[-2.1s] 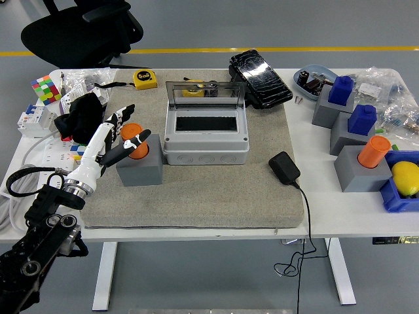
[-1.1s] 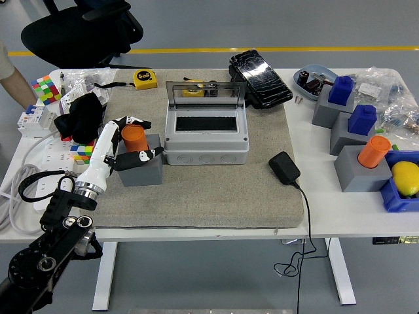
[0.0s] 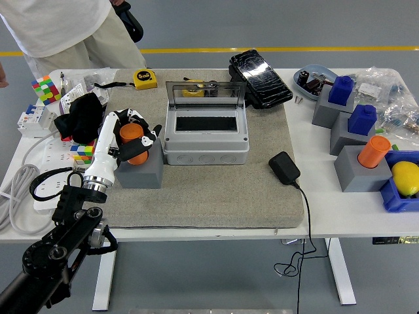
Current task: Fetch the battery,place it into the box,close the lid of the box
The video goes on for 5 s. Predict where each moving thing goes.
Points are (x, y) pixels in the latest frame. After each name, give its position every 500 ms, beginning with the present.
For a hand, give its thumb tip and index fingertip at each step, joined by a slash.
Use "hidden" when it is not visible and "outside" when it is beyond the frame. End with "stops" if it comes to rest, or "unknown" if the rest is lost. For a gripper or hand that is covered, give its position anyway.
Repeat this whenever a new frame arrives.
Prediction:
orange cylindrical battery: (134, 143) (148, 129) (190, 119) (217, 117) (218, 114) (209, 113) (207, 116) (207, 121) (210, 122) (208, 123) (205, 123)
white and black robot hand: (160, 126)/(147, 130) (179, 114)/(165, 117) (225, 119)/(213, 113) (246, 127)/(240, 116) (242, 126)/(240, 115) (231, 127)/(230, 113) (228, 133)/(233, 109) (229, 136)/(237, 112) (232, 137)/(239, 115) (244, 138)/(251, 94) (275, 140)/(281, 83)
human hand on the left: (8, 84)/(4, 87) (55, 51)/(52, 54) (88, 48)/(85, 52) (102, 51)/(100, 56) (108, 47)/(106, 52) (106, 50)/(104, 54) (106, 51)/(104, 55) (107, 51)/(104, 56) (108, 52)/(105, 56) stops
human hand on the right: (113, 3)/(117, 5) (202, 25)/(202, 30) (227, 44)/(229, 49) (236, 53)/(242, 56) (243, 51)/(248, 54) (239, 52)/(245, 54) (238, 53)/(244, 55) stops

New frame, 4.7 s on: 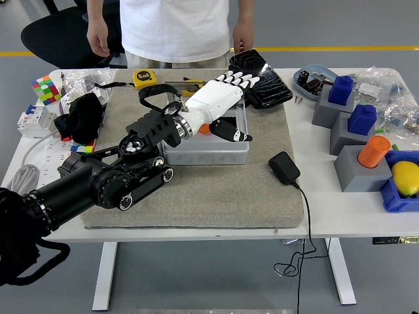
white and black robot hand: (252, 139)/(259, 79) (291, 141)/(296, 86) (252, 153)/(247, 124) (235, 155)/(229, 125) (227, 149)/(220, 121) (228, 139)/(221, 111) (231, 131)/(222, 101) (234, 121)/(223, 91) (238, 103)/(227, 66) (244, 116)/(233, 79) (242, 126)/(231, 90)
human hand on the left: (107, 52)/(105, 56) (112, 54)/(109, 59) (111, 54)/(107, 60) (129, 44)/(127, 49) (142, 37)/(139, 42) (146, 41)/(143, 46) (146, 44)/(143, 50) stops
human hand on the right: (237, 53)/(243, 55) (234, 54)/(240, 56) (215, 45)/(217, 54) (230, 84)/(244, 107) (236, 100)/(251, 127) (235, 100)/(248, 125) stops

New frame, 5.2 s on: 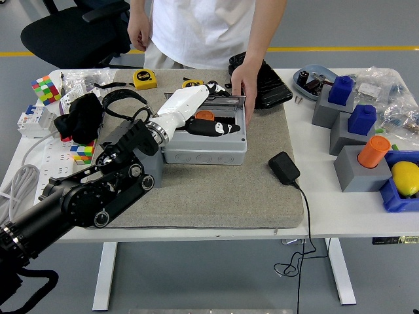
transparent box lid: (205, 102) (205, 116) stops
white and black robot hand: (240, 128)/(229, 94) (239, 148)/(229, 117) (198, 109)/(184, 83) (138, 83)/(122, 66) (82, 73)/(64, 63) (76, 74)/(56, 63) (72, 69)/(50, 59) (74, 73)/(52, 62) (76, 81)/(56, 69) (75, 80)/(55, 67) (79, 88)/(60, 76)
human hand on the right: (236, 97)/(247, 123) (236, 100)/(247, 124) (160, 57)/(168, 70) (46, 33)/(48, 43) outside outside outside outside outside outside outside

